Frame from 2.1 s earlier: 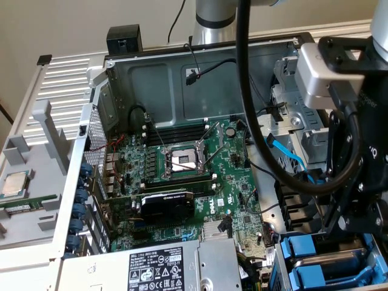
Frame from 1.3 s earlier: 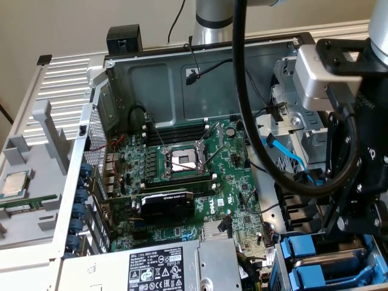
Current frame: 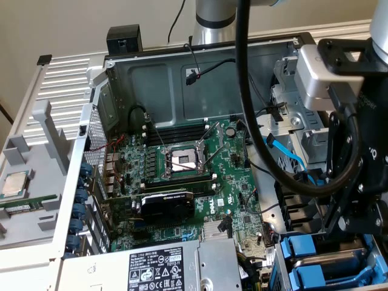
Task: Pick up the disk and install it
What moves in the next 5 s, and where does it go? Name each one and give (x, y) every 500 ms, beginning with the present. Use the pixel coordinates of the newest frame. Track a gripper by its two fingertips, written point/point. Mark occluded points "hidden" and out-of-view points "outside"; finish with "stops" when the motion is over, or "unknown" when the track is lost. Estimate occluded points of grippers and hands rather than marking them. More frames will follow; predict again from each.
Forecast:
black Robotiq gripper: (336, 233)/(338, 239) (336, 234)/(338, 240) (336, 234)/(338, 240) (336, 234)/(338, 240) (336, 234)/(338, 240) (336, 234)/(338, 240) (336, 234)/(338, 240) (336, 234)/(338, 240) (335, 231)/(339, 242) (336, 226)/(341, 239) (338, 218)/(344, 231)

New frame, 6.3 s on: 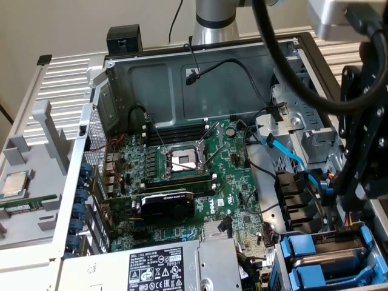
black Robotiq gripper: (346, 195)/(353, 210) (345, 189)/(353, 204) (344, 184)/(352, 197) (343, 180)/(351, 193) (342, 180)/(350, 193) (341, 180)/(349, 193) (339, 179)/(346, 192) (333, 179)/(340, 192) (326, 179)/(332, 193) (323, 182)/(329, 196) (322, 183)/(328, 197)

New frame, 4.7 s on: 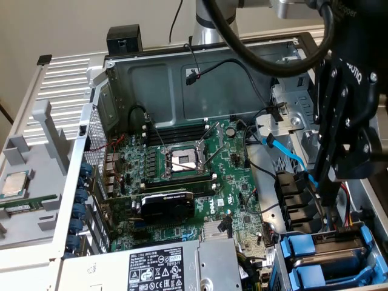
black Robotiq gripper: (323, 183)/(328, 198) (321, 183)/(327, 197) (320, 183)/(326, 197) (320, 184)/(326, 199) (319, 186)/(325, 201) (319, 188)/(325, 203) (319, 188)/(325, 203) (319, 188)/(325, 204) (319, 190)/(325, 205) (320, 192)/(326, 206) (321, 194)/(327, 208)

